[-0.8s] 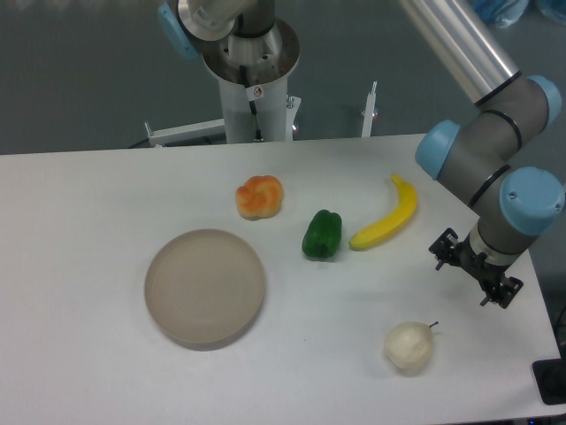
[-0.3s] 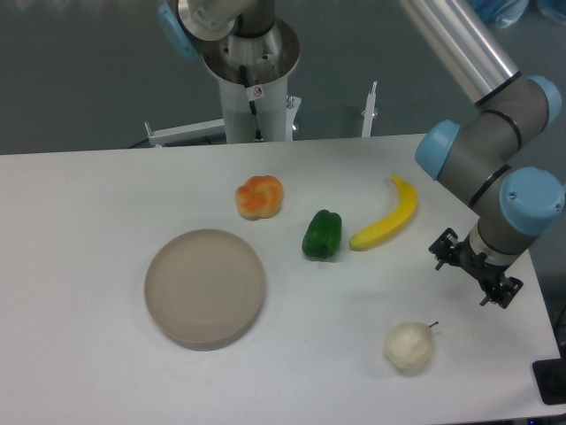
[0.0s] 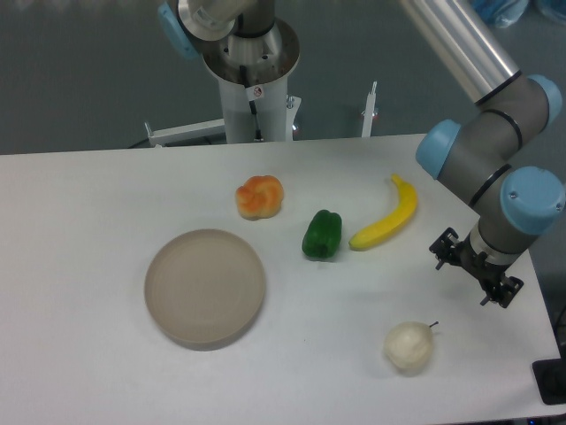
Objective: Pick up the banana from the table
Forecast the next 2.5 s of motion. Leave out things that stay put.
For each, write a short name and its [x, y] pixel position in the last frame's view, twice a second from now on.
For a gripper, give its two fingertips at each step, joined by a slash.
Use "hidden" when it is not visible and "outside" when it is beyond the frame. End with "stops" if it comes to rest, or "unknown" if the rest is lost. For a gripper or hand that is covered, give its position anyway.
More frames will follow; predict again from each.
yellow banana: [392, 218] [392, 218] [392, 218] [392, 219] [398, 226] [430, 232]
gripper: [483, 300]/[442, 268] [476, 268]/[438, 237] [434, 243]/[400, 211] [414, 241]/[382, 211] [398, 230]/[398, 230] [433, 235]/[433, 235]

